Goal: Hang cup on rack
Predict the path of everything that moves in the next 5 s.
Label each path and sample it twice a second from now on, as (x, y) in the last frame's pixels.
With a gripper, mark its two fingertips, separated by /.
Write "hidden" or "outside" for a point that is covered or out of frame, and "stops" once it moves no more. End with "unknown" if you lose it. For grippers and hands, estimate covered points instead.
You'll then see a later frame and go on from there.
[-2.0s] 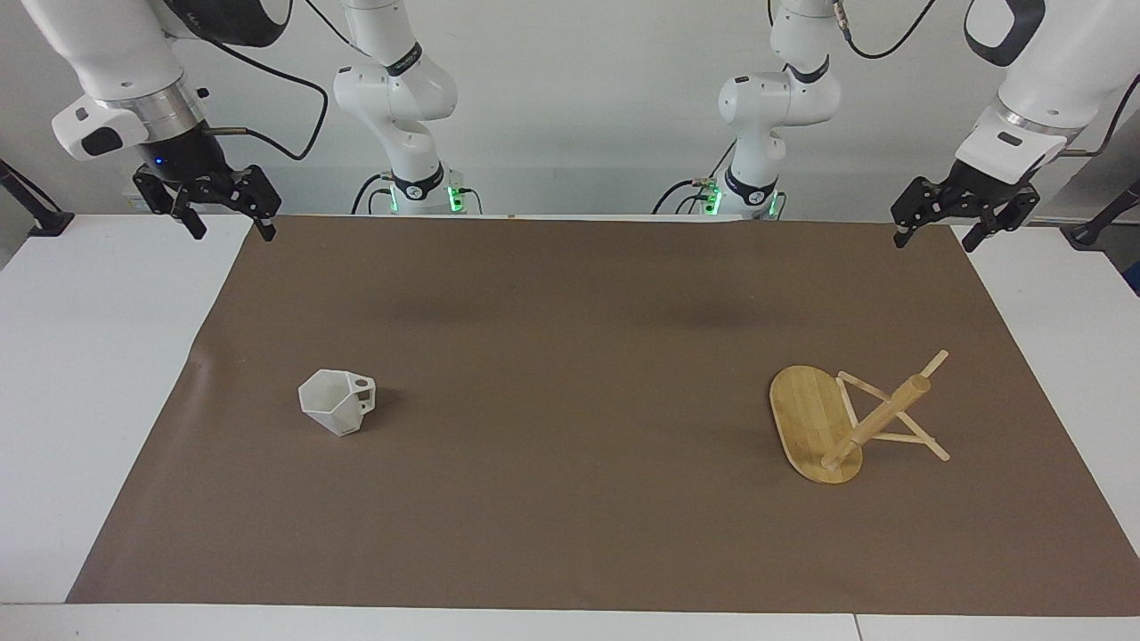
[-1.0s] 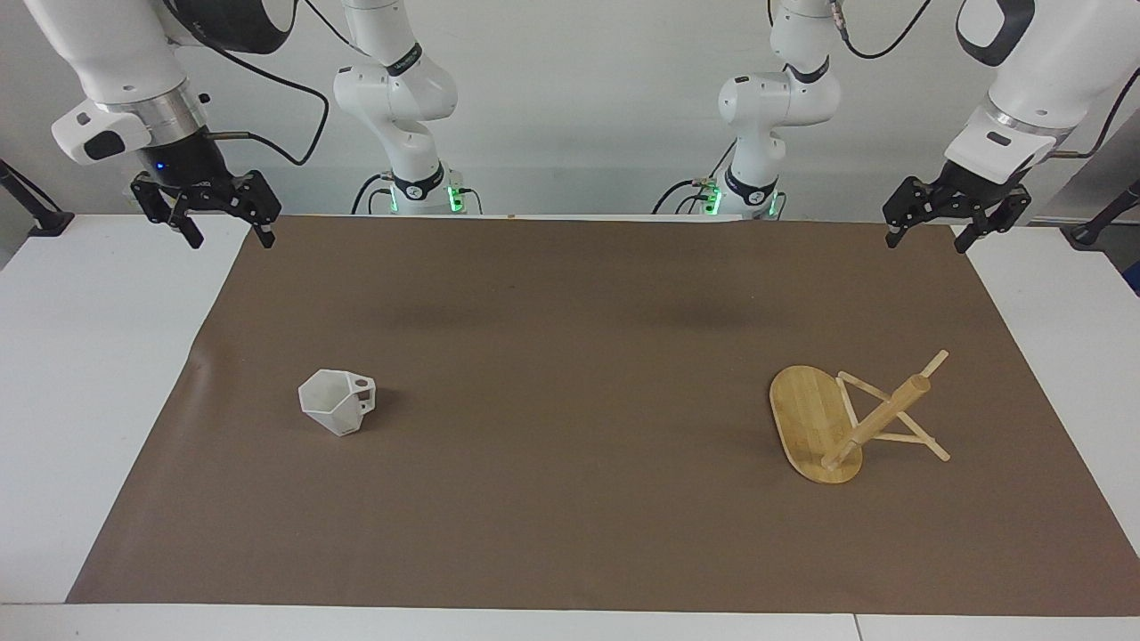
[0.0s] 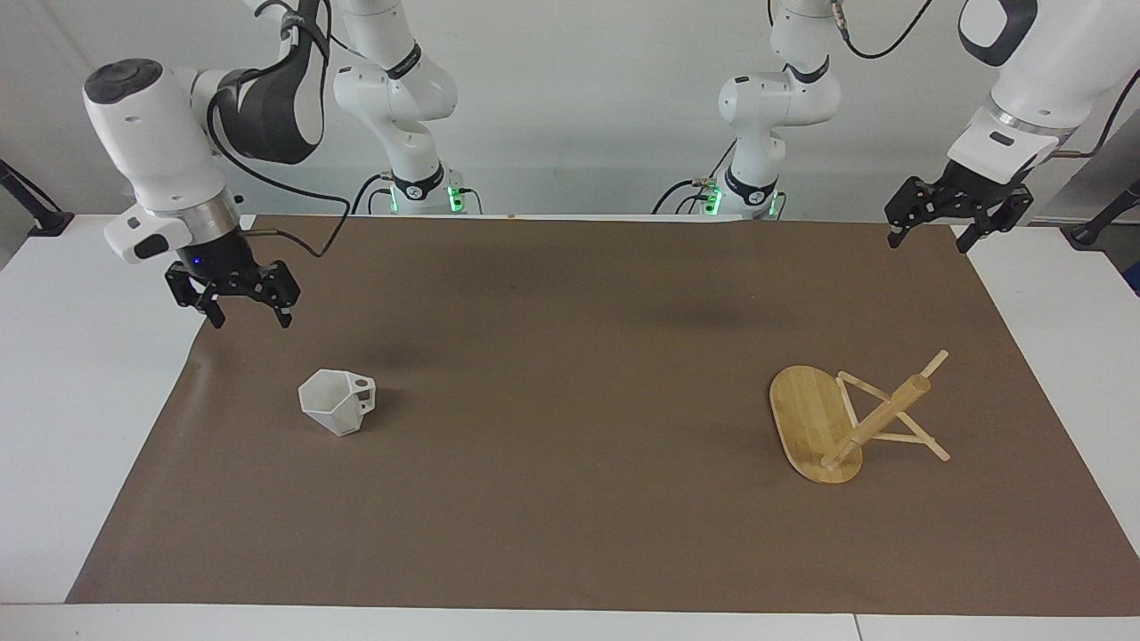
white hexagonal cup: (337, 402) (337, 402) (337, 402) (337, 402) (336, 403) (335, 404) (341, 398) (402, 366) (497, 319) (580, 269) (637, 237)
robot's left gripper: (895, 244)/(960, 248) (895, 244)/(960, 248) (895, 244)/(960, 248) (895, 244)/(960, 248) (893, 244)/(959, 248) (892, 244)/(957, 248) (897, 244)/(962, 248) (871, 241)/(934, 253) (836, 234)/(895, 265) (804, 227)/(853, 271) (741, 226)/(779, 274)
robot's right gripper: (223, 326)/(285, 325) (252, 376)/(309, 375) (261, 392)/(315, 391) (280, 401)/(325, 401) (298, 404)/(312, 404) (303, 404)/(308, 404) (306, 399)/(311, 399) (370, 370)/(374, 370) (470, 330)/(473, 328) (553, 287)/(556, 285) (611, 257)/(614, 254)

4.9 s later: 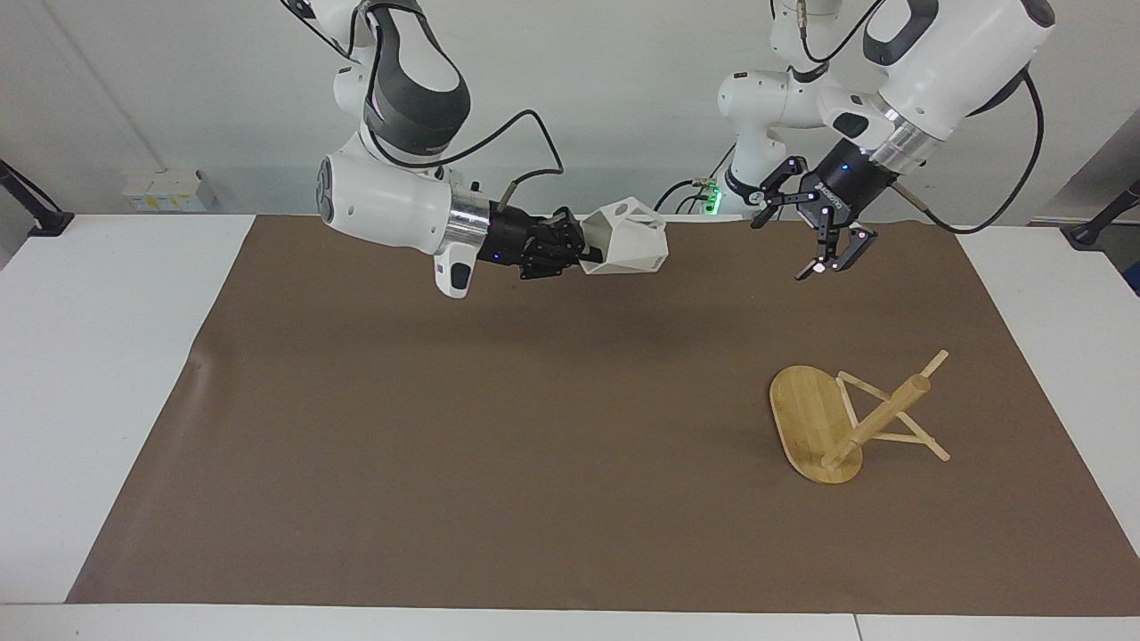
white hexagonal cup: (623, 239) (671, 234) (677, 236) (679, 236) (680, 235) (680, 235) (680, 235) (680, 235) (677, 238) (673, 240) (689, 252)
robot's left gripper: (758, 230)/(799, 277) (703, 212)/(734, 259) (694, 213)/(724, 260) (695, 218)/(728, 263) (693, 221)/(729, 266) (679, 220)/(715, 265) (679, 227)/(708, 264) (679, 227)/(708, 264) (678, 228)/(707, 264) (677, 229)/(704, 263) (685, 235)/(714, 269)
robot's right gripper: (596, 262)/(599, 259) (643, 254)/(647, 250) (651, 256)/(654, 252) (652, 255)/(655, 252) (652, 255)/(655, 252) (652, 256)/(655, 252) (652, 255)/(655, 252) (652, 255)/(655, 252) (649, 257)/(657, 250) (641, 262)/(662, 244) (628, 265)/(663, 235)

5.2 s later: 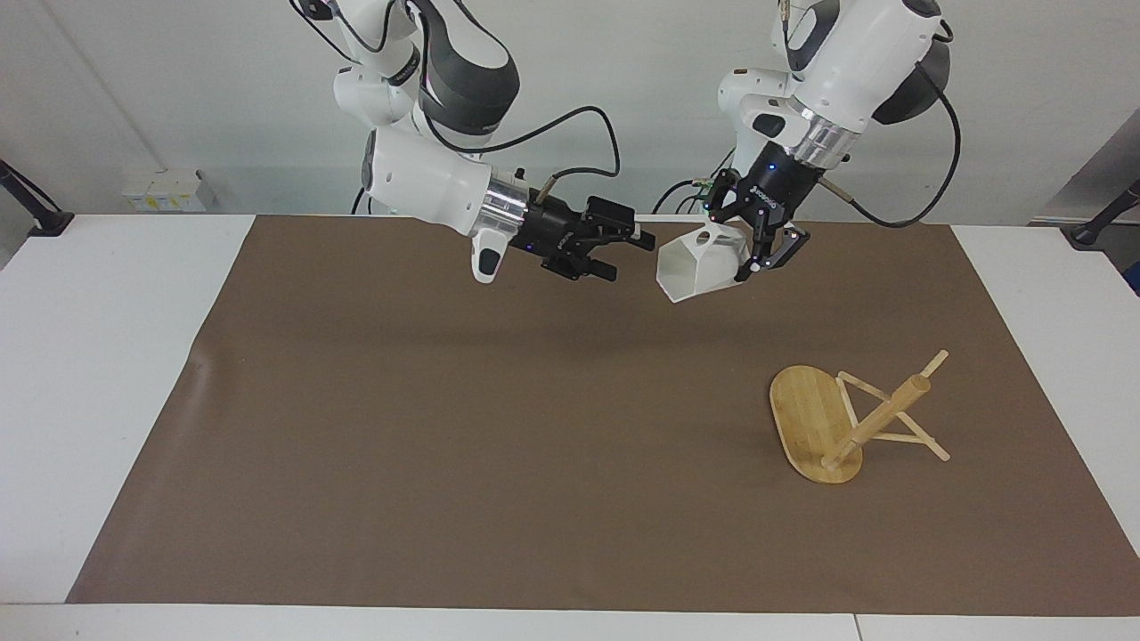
white hexagonal cup: (702, 262) (737, 303) (770, 349) (790, 381) (810, 390) (827, 396) (840, 402) (848, 405) (852, 410) (850, 418) (850, 420)
robot's left gripper: (705, 248)/(737, 279) (730, 281)/(771, 305) (753, 326)/(798, 345) (770, 357)/(816, 373) (781, 367)/(826, 379) (797, 375)/(841, 384) (809, 382)/(849, 387) (812, 385)/(845, 388) (819, 387)/(849, 389) (819, 382)/(860, 385) (824, 334)/(880, 341)
robot's right gripper: (615, 275)/(651, 246) (514, 334)/(563, 309) (344, 352)/(404, 345) (230, 327)/(290, 332) (212, 275)/(274, 281) (206, 252)/(269, 258) stops

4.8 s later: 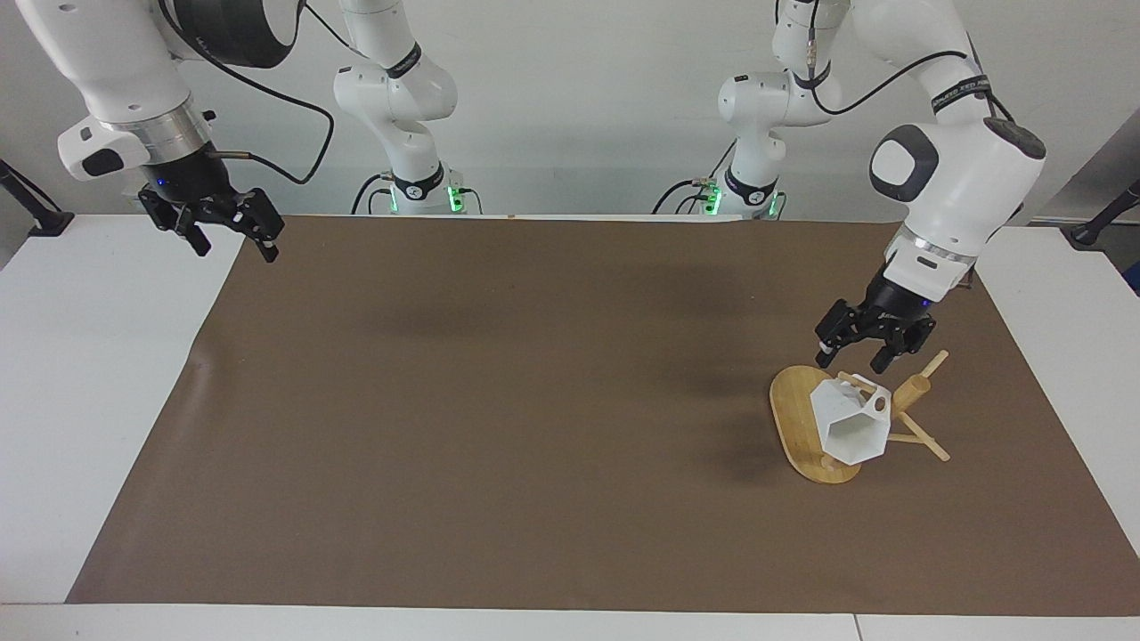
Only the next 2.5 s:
robot's left gripper: (821, 364)/(873, 369) (825, 293)/(885, 299) (847, 241)/(913, 246) stops

